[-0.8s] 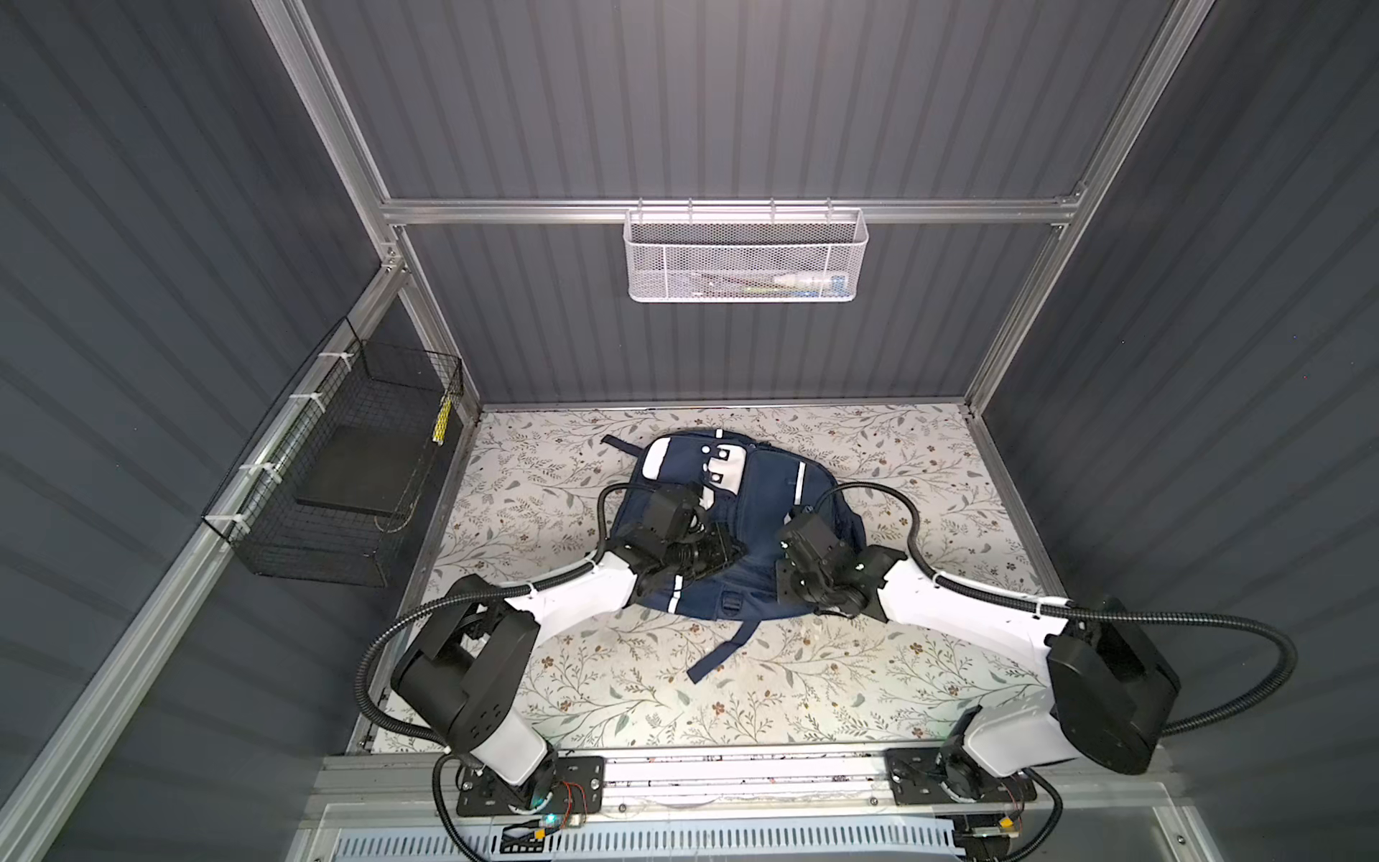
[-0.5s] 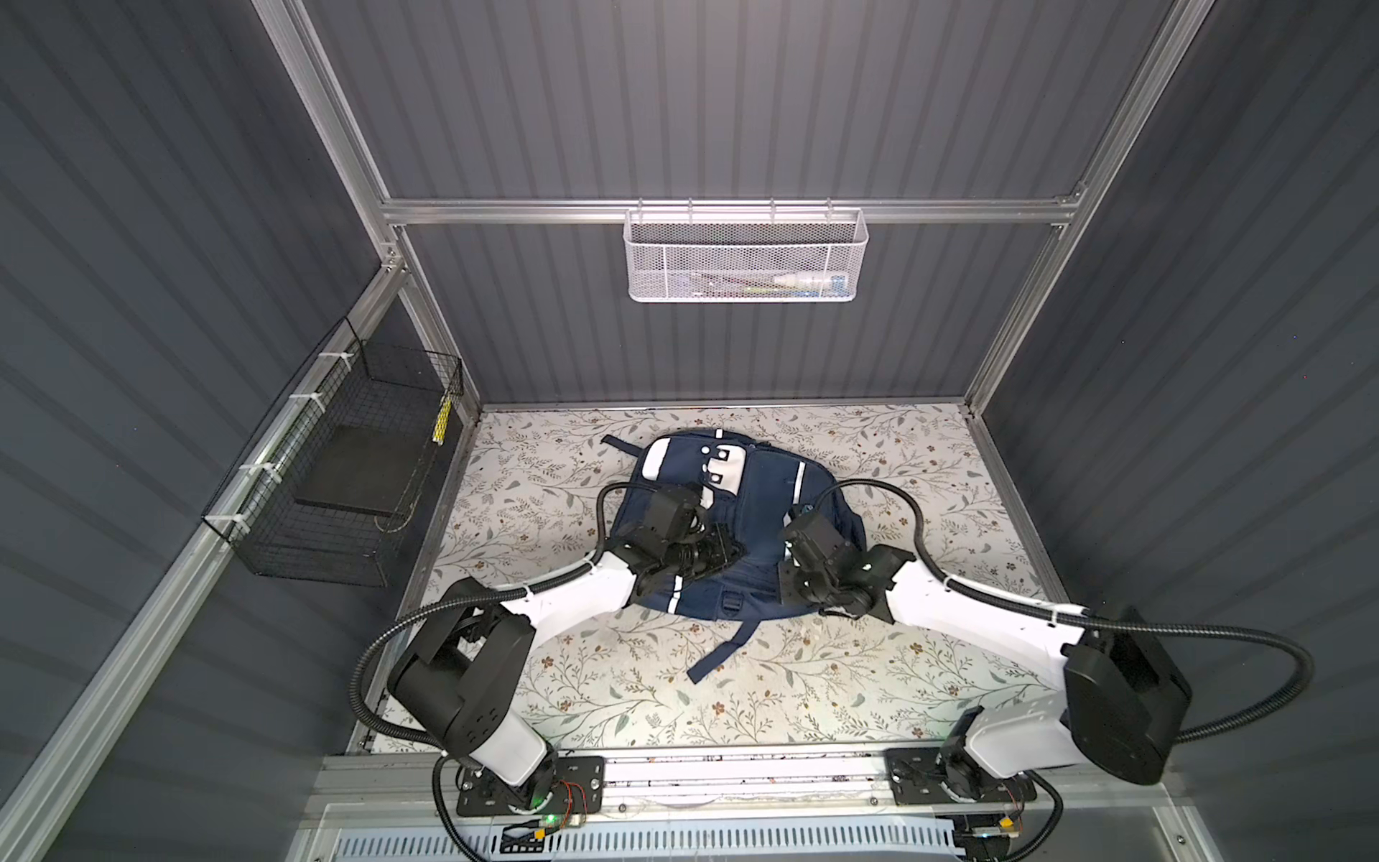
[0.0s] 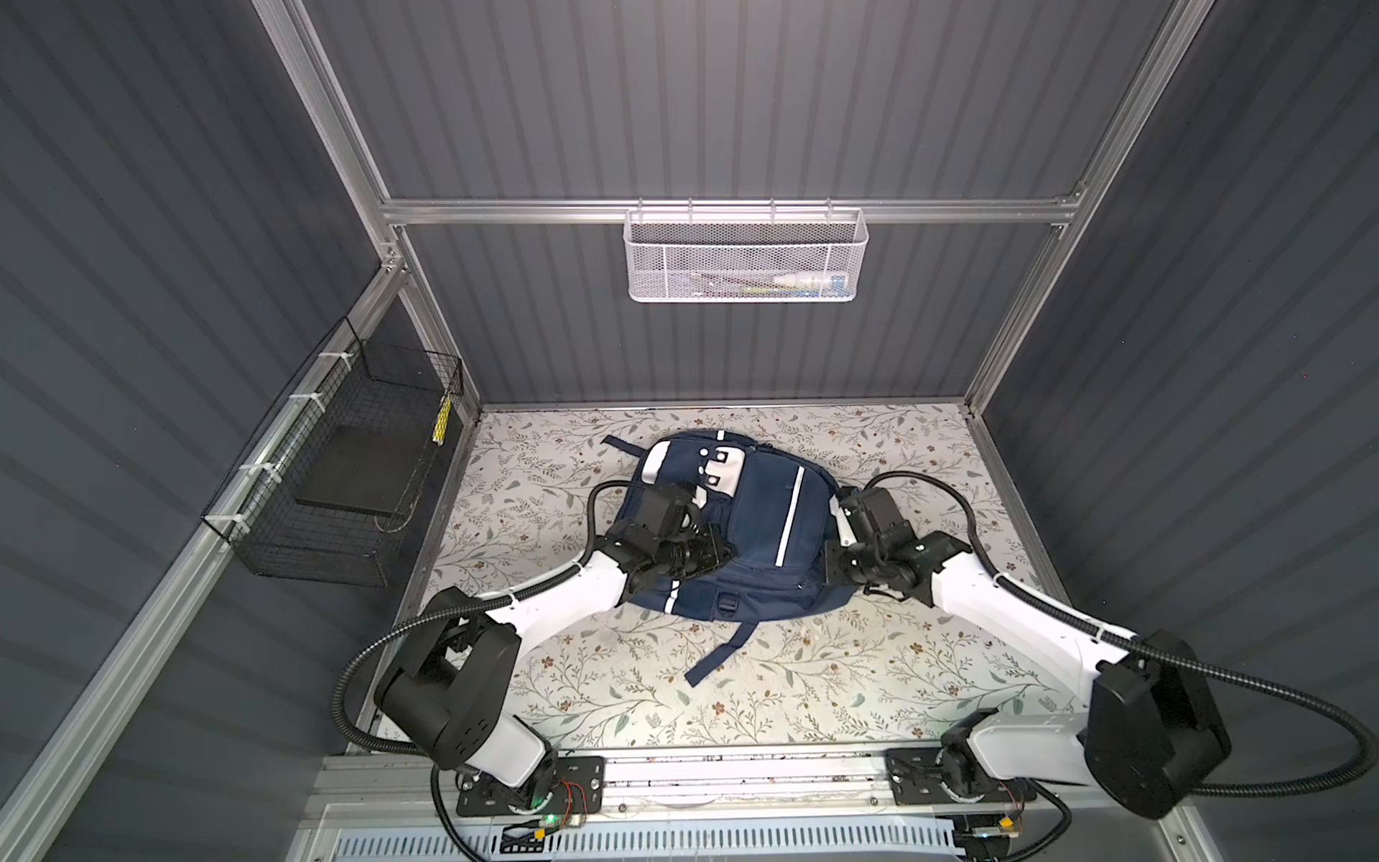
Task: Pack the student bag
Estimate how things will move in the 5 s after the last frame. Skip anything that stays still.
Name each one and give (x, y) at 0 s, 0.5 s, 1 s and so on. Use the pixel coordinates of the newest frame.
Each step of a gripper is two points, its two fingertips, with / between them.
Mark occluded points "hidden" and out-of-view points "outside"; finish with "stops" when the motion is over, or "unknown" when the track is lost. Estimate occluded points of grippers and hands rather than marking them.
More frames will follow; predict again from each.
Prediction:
navy blue backpack: (735, 524) (728, 528) (706, 534) (702, 534) (702, 534) (694, 535) (678, 538) (688, 536) (700, 536) (717, 541) (717, 541)
robot's left gripper: (732, 551)/(733, 550) (688, 539)/(689, 539) (643, 551)/(667, 538) (665, 574)/(692, 559) (664, 560)/(667, 559) (628, 545)/(630, 543) (611, 558)/(636, 540) (660, 578)/(661, 577) (714, 571)/(715, 571) (710, 549)/(758, 545) (539, 511)/(593, 509)
robot's right gripper: (826, 562)/(828, 562) (795, 571)/(797, 571) (721, 586)/(723, 585) (724, 593)/(726, 592) (785, 562)/(786, 562) (768, 579)/(770, 578) (707, 601)/(709, 600) (713, 605)/(715, 604) (779, 559)/(780, 559) (831, 522)/(869, 521) (902, 509)/(945, 514)

